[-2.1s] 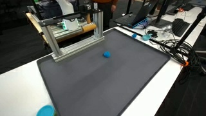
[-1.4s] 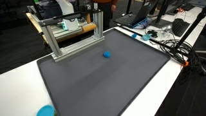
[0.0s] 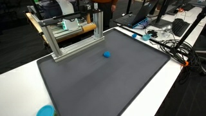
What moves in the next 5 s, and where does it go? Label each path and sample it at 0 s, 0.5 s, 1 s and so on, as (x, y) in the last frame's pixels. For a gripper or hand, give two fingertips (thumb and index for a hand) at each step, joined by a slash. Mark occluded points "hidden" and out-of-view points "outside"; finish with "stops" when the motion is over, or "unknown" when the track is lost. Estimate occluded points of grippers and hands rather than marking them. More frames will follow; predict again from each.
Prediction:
gripper: (81, 1)/outside (81, 6)/(93, 4) (82, 5)/(94, 4) (83, 6)/(95, 4) (84, 6)/(95, 4) (83, 4)/(94, 3) (84, 3)/(96, 2) (84, 7)/(95, 6) (83, 10)/(93, 9) (81, 10)/(91, 8) (80, 8)/(91, 7)

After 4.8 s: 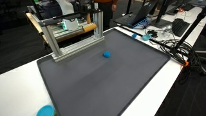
gripper: (80, 8)/(91, 7) (80, 8)/(91, 7) (81, 8)/(92, 7) (81, 8)/(91, 9) (81, 7)/(91, 9) (82, 5)/(92, 6) (84, 4)/(95, 3) (82, 5)/(93, 4) (82, 6)/(93, 5) (82, 8)/(93, 6) (82, 10)/(93, 8)

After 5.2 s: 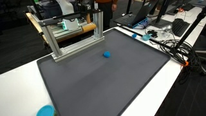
wooden roller with handle: (89, 23) (89, 23) (89, 23) (88, 23) (89, 23) (93, 23) (100, 24) (107, 25) (107, 32) (106, 39) (108, 40)
human hand: (112, 10)/(113, 12) (112, 10)/(113, 12) (112, 10)/(113, 12) (112, 10)/(113, 12) (112, 10)/(113, 12) (113, 10)/(114, 12) (114, 11)/(115, 12) (116, 11)/(117, 13) (117, 12)/(118, 13) (119, 12)/(120, 14) (119, 13)/(120, 14)
gripper: (82, 10)/(93, 8) (83, 10)/(92, 8) (84, 11)/(91, 9) (84, 10)/(91, 9) (84, 10)/(89, 9) (88, 9)/(94, 7) (100, 10)/(105, 9) (104, 10)/(109, 9) (103, 18)/(109, 16) (103, 24)/(109, 23) (106, 27)/(112, 26)

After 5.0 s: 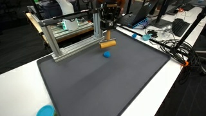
wooden roller with handle: (108, 40) (107, 42) (107, 44) (106, 45) (106, 47) (108, 48) (108, 48) (108, 48) (108, 49) stops
gripper: (106, 27)/(112, 26) (105, 29)/(111, 29) (104, 31)/(110, 30) (105, 33)/(111, 32) (105, 35)/(111, 34) (106, 36)/(112, 35) (106, 37)/(112, 36) (105, 37)/(111, 36) (106, 38)/(112, 37) (106, 39)/(112, 38) (106, 40)/(113, 39)

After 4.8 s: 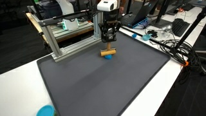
blue dough lump: (108, 56) (108, 57) (108, 57) (109, 59) (110, 60) (112, 64) (113, 66) (111, 61) (108, 57) (106, 54) (107, 52)
wooden roller with handle: (108, 50) (109, 50) (109, 51) (110, 52) (111, 54) (112, 60) (113, 63) (111, 59) (109, 54) (106, 50) (107, 49)
gripper: (106, 39)/(112, 38) (107, 40)/(113, 39) (107, 40)/(113, 39) (107, 41)/(114, 40) (108, 41)/(114, 41) (109, 48)/(116, 47) (110, 49)/(117, 48) (109, 46)/(115, 45) (107, 41)/(113, 40) (105, 39)/(111, 38) (106, 38)/(112, 37)

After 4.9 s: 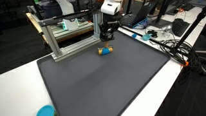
blue dough lump: (106, 52) (109, 55) (113, 58) (114, 61) (113, 64) (112, 64) (112, 59) (112, 58) (112, 61) stops
wooden roller with handle: (106, 49) (109, 51) (113, 52) (115, 55) (114, 59) (112, 59) (112, 56) (113, 52) (117, 45) (114, 43) (106, 38)
gripper: (105, 38)/(110, 37) (112, 35)/(118, 33) (113, 35)/(119, 34) (113, 45)/(119, 44) (113, 46)/(120, 45) (111, 46)/(117, 46) (110, 45)/(116, 43) (111, 42)/(117, 40) (114, 35)/(120, 32) (112, 32)/(117, 29) (106, 25)/(109, 22)

